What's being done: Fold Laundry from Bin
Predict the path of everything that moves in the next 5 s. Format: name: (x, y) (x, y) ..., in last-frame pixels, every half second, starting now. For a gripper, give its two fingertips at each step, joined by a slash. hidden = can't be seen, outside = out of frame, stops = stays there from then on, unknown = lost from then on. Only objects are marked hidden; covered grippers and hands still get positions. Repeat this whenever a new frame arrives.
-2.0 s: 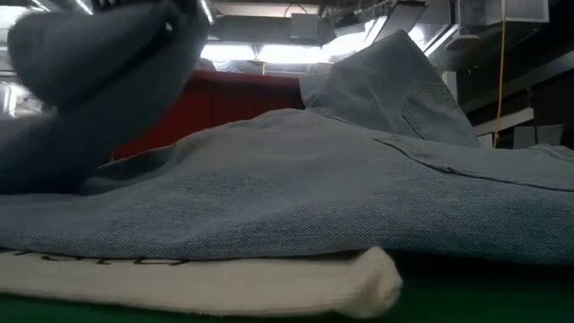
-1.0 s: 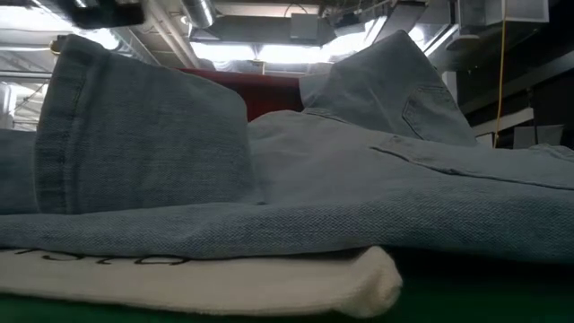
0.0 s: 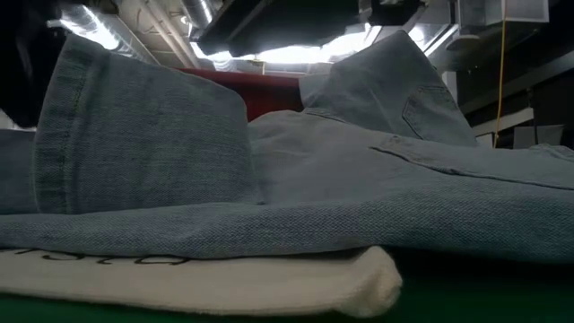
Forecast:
light blue jeans: (287, 166) (284, 163) (281, 160) (278, 157) (279, 158) (279, 158) (280, 159) (282, 161) (285, 164) (287, 166) (290, 168)
robot's left gripper: (54, 135)/(34, 134) (39, 158)/(21, 156) (20, 156)/(17, 155) outside outside outside outside outside outside outside outside
robot's right gripper: (229, 41)/(204, 41) (217, 83)/(198, 76) (221, 102)/(213, 98) (210, 38)/(210, 37) (212, 51)/(212, 50) (223, 66)/(222, 65) (230, 68)/(229, 67) stops

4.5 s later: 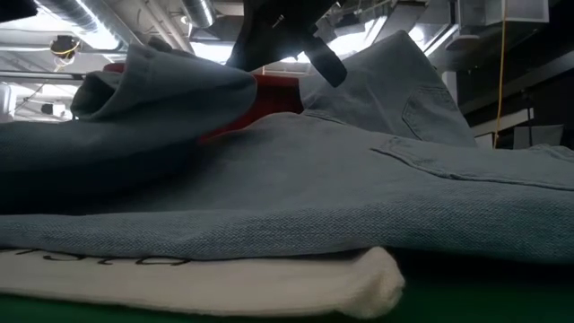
light blue jeans: (287, 166) (290, 168) (293, 170) (296, 172) (296, 172) (296, 172) (296, 172) (302, 170) (308, 168) (311, 172) (312, 177)
cream printed cloth: (146, 251) (147, 251) (147, 251) (148, 251) (149, 251) (150, 250) (152, 250) (157, 251) (166, 252) stops
robot's right gripper: (232, 69)/(231, 67) (232, 69)/(230, 67) (245, 76)/(231, 54) (258, 38)/(242, 12) (305, 41)/(268, 18) (346, 105)/(302, 82) (311, 132)/(293, 121) (413, 101)/(409, 100) (429, 110)/(421, 108) (435, 118)/(413, 114) (458, 118)/(421, 114)

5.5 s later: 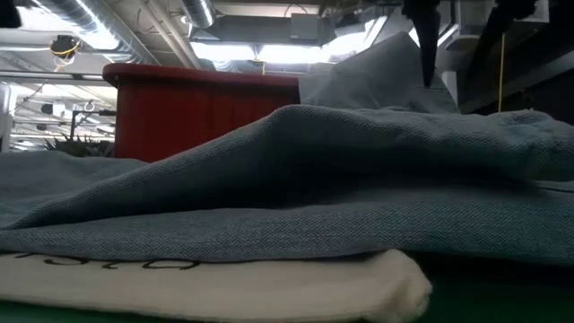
cream printed cloth: (164, 253) (164, 253) (164, 253) (173, 253) (183, 253) (187, 253) (187, 253) (187, 253) (191, 253) (198, 254) (205, 255)
robot's right gripper: (466, 84)/(432, 80) (385, 43)/(358, 35) (385, 131)/(348, 119) (408, 169)/(373, 158) (415, 127)/(380, 120) (386, 128)/(359, 122) (429, 123)/(397, 120) (424, 38)/(397, 33) (460, 46)/(437, 40) (470, 64)/(446, 59) (476, 77)/(451, 71)

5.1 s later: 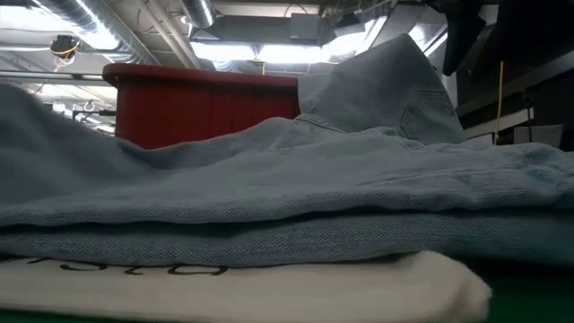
light blue jeans: (314, 178) (334, 165) (372, 153) (423, 146) (441, 148) (443, 159) (441, 166) (437, 173) stops
robot's right gripper: (475, 76)/(450, 71) (471, 74)/(446, 69) (474, 44)/(451, 42) (466, 9)/(449, 8) (463, 2)/(446, 2) outside outside outside outside/(496, 2) outside outside

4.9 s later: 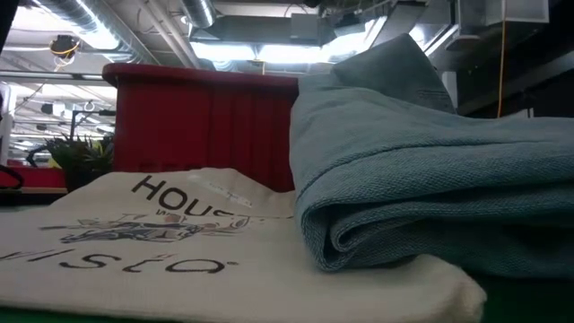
light blue jeans: (435, 175) (435, 175) (435, 175) (435, 175) (435, 175) (437, 174) (455, 164) (471, 162) (471, 165) (471, 166) (464, 167)
cream printed cloth: (205, 253) (205, 253) (205, 253) (205, 253) (205, 253) (205, 253) (213, 253) (220, 255) stops
robot's left gripper: outside outside outside outside outside outside outside outside outside outside (381, 104)/(391, 100)

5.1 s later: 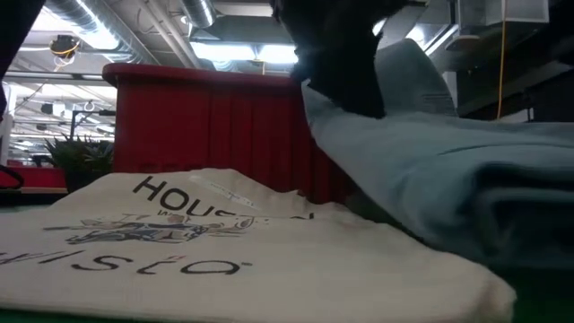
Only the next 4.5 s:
robot's left gripper: (370, 120)/(379, 119) (360, 134)/(369, 133) (387, 83)/(396, 73) (409, 114)/(422, 107) (398, 69)/(408, 57) outside (295, 70)/(300, 64) (284, 86)/(286, 83) (301, 71)/(301, 65) (316, 89)/(320, 80)
robot's right gripper: outside outside outside outside outside outside (452, 56)/(439, 55) (413, 82)/(404, 80) (401, 52)/(391, 51) (411, 58)/(400, 57)

